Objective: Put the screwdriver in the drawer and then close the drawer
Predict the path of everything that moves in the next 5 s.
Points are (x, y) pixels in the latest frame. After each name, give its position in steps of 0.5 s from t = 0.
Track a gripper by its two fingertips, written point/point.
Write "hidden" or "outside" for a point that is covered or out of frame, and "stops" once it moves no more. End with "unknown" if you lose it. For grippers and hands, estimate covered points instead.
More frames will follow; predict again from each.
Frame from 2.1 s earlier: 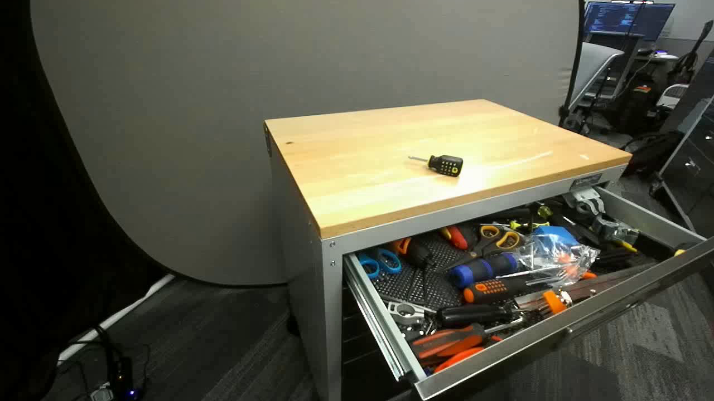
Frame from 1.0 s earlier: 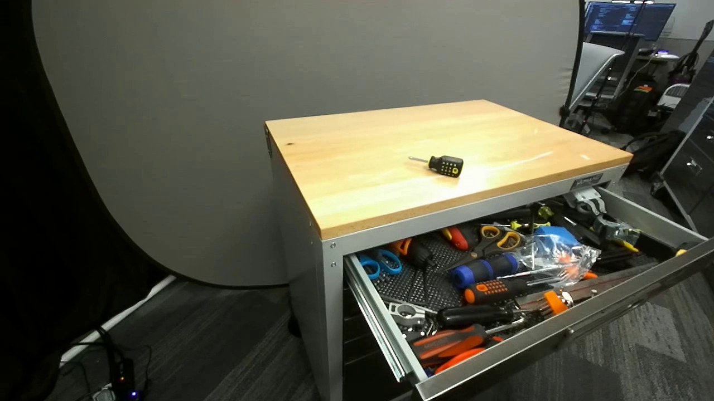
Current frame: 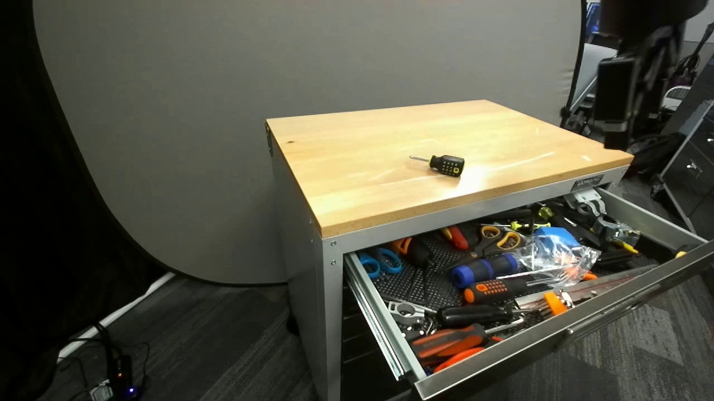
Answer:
gripper: (643, 115)/(616, 148) (554, 141)/(530, 163) (510, 157)/(485, 171) (482, 166)/(455, 180) (465, 172)/(433, 185) (467, 156)/(435, 170) (471, 141)/(437, 155) (461, 150)/(425, 164) (457, 157)/(424, 169) (452, 158)/(428, 166) (449, 151)/(409, 164)

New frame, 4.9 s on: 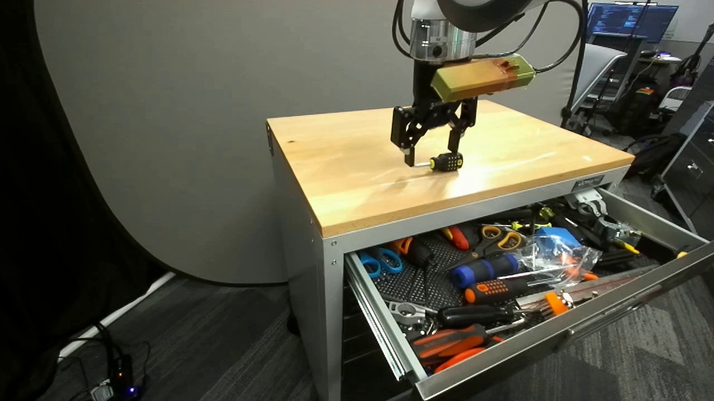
stubby black and yellow screwdriver: (444, 163) (444, 164) (444, 165) (445, 165) (477, 169) (543, 187) (554, 227) (549, 265) (547, 273) stops
gripper: (451, 153)/(412, 165) (443, 146)/(402, 160) (452, 150)/(411, 164) (449, 164)/(430, 171) (484, 169)/(467, 176) (567, 185)/(548, 195) (568, 227)/(550, 237) (590, 223)/(550, 246) outside/(672, 264) outside (711, 348)/(708, 350)

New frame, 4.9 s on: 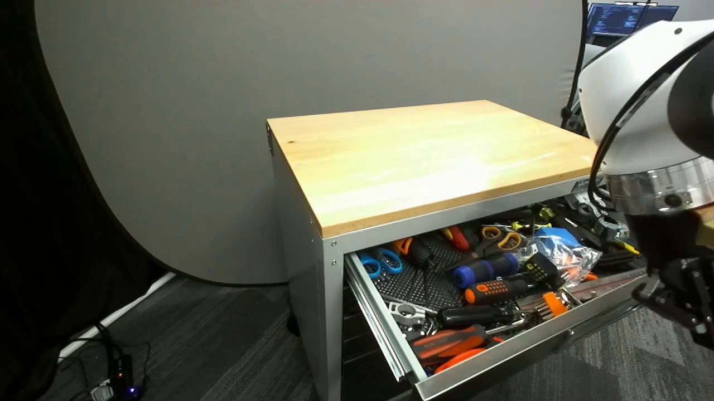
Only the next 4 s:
stubby black and yellow screwdriver: (547, 273) (544, 271) (527, 257) (510, 242) hidden hidden hidden hidden hidden
metal tool drawer with black front: (517, 278) (514, 276) (498, 261) (479, 244) (467, 232) (455, 220) (448, 214) (442, 209) (439, 206)
gripper: outside (645, 335)/(639, 336) (599, 313)/(595, 314) (550, 294)/(547, 294) (506, 286)/(503, 286) (461, 280)/(458, 281) (435, 275)/(433, 276) (425, 269)/(423, 270) (416, 266)/(413, 267)

